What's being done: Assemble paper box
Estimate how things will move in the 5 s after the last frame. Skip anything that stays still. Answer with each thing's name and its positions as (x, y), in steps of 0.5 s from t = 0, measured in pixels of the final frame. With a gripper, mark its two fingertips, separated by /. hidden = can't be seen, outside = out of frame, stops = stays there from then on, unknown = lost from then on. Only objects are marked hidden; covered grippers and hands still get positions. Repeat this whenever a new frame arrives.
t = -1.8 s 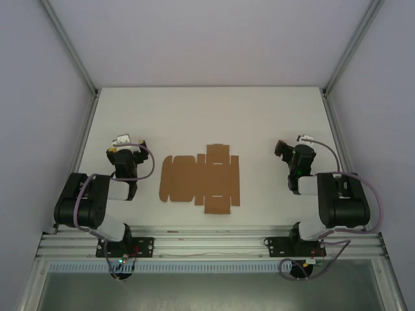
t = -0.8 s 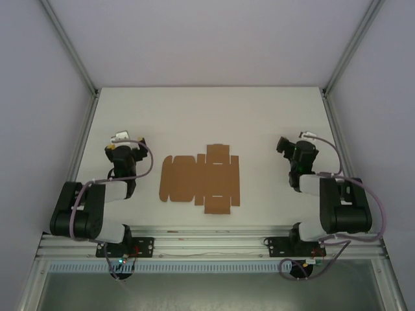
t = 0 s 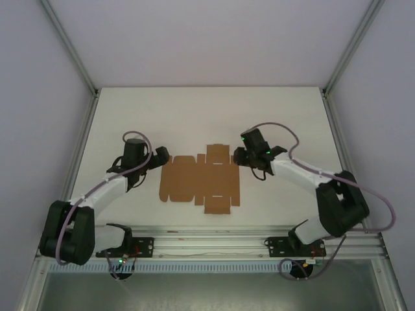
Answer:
brown cardboard box: (202, 179) (201, 178) (202, 175) (204, 173) (205, 160) (209, 136) (210, 127) (210, 138) (211, 158) (213, 177) (213, 173)
robot's left gripper: (147, 158)/(166, 151) (158, 171)/(176, 164) (174, 172)/(187, 166) (180, 165)/(189, 162) (183, 156)/(183, 155) (183, 128)/(184, 128) (180, 126)/(180, 127) (176, 126)/(177, 126) (141, 148)/(160, 141) (154, 153)/(173, 148) (181, 132)/(196, 126)
robot's right gripper: (233, 157)/(239, 156) (227, 169)/(229, 169) (227, 167)/(229, 167) (227, 167)/(229, 167) (232, 159)/(243, 159) (246, 135)/(261, 133) (244, 133)/(248, 130) (246, 133)/(246, 133) (236, 147)/(236, 147) (226, 152)/(226, 152) (220, 147)/(220, 147)

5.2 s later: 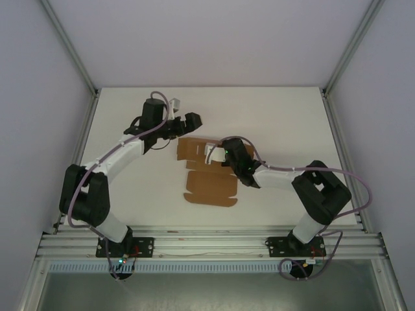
brown cardboard box: (213, 169) (213, 167) (211, 164) (211, 162) (210, 159) stops
robot's left gripper: (189, 127)/(203, 122) (198, 136)/(208, 132) (205, 138)/(211, 136) (209, 135)/(211, 134) (175, 138)/(195, 135) (158, 157)/(178, 154) (157, 148)/(177, 145) (167, 145)/(186, 145) (173, 145)/(189, 146) (163, 145)/(178, 143) (177, 142)/(189, 142)
robot's right gripper: (219, 144)/(219, 143) (219, 141)/(219, 141) (219, 139)/(219, 139) (220, 140)/(220, 140) (222, 139)/(222, 139) (226, 136)/(226, 136) (225, 140)/(225, 140) stops

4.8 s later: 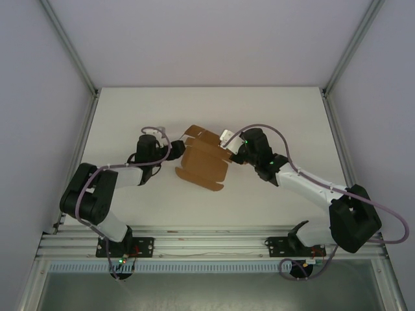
brown cardboard box: (208, 157) (208, 156) (206, 157) (205, 158) (208, 161) (219, 163) stops
robot's left gripper: (172, 144)/(185, 143) (183, 141)/(193, 142) (190, 140)/(196, 140) (193, 142)/(194, 142) (189, 147)/(196, 146) (160, 140)/(179, 137) (179, 139)/(189, 137) (194, 146)/(202, 147) (193, 152)/(201, 154) (197, 147)/(206, 152) (204, 145)/(209, 148)

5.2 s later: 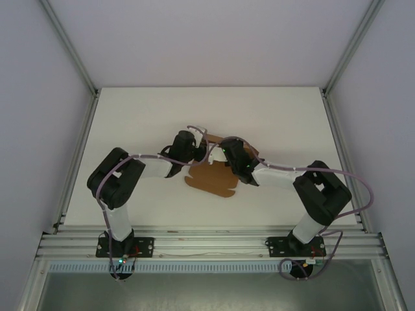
brown cardboard box: (219, 165) (219, 165) (216, 167) (215, 168) (217, 172) (217, 173) (216, 171) (214, 167) (212, 162) (210, 159) (210, 153)
robot's left gripper: (207, 144)/(208, 144) (207, 142)/(208, 142) (205, 146)/(205, 146) (205, 147)/(206, 147) (210, 150)/(211, 151) (212, 151)/(212, 152) (206, 149)/(212, 151) (205, 145)/(207, 146) (200, 138)/(200, 138) (193, 138)/(194, 138) (192, 136)/(193, 136)
robot's right gripper: (224, 144)/(224, 143) (224, 143)/(224, 143) (222, 145)/(222, 144) (229, 158)/(232, 135) (228, 134)/(244, 114) (212, 144)/(225, 126) (210, 143)/(223, 126) (209, 144)/(221, 125) (222, 138)/(241, 122) (235, 135)/(256, 125) (221, 133)/(242, 125)

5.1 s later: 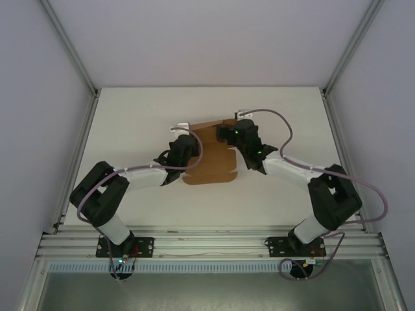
robot's right gripper: (217, 130)/(239, 124) (229, 134)/(252, 132) (246, 145)/(270, 143) (238, 143)/(261, 138) (244, 151)/(267, 144) (242, 152)/(263, 141) (238, 143)/(259, 130) (229, 142)/(248, 127) (226, 143)/(245, 128) (259, 135)/(284, 126) (241, 142)/(251, 133)

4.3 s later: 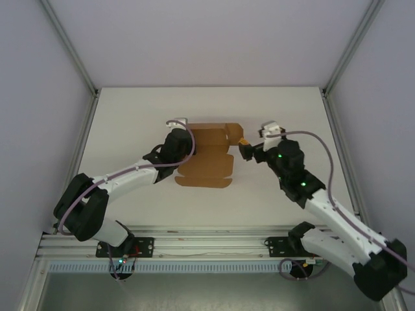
brown cardboard box: (207, 154) (206, 154) (206, 154) (204, 152) (214, 145) (217, 143) (213, 146) (208, 155) (202, 168) (206, 160) (205, 160)
robot's left gripper: (191, 135)/(191, 135) (190, 135)/(190, 135) (191, 135)/(191, 135) (187, 133)/(188, 133) (190, 131)/(190, 131) (194, 130)/(194, 130) (193, 129)/(194, 129) (196, 133)/(197, 133) (211, 152)/(212, 153) (216, 150)/(216, 151) (219, 121)/(222, 144)
robot's right gripper: (239, 142)/(262, 127) (249, 144)/(265, 135) (227, 147)/(233, 138) (215, 141)/(220, 135) (220, 126)/(222, 125) (225, 124)/(225, 123) (212, 131)/(233, 121) (250, 128)/(275, 125) (263, 146)/(287, 146) (261, 149)/(285, 150) (268, 142)/(292, 143)

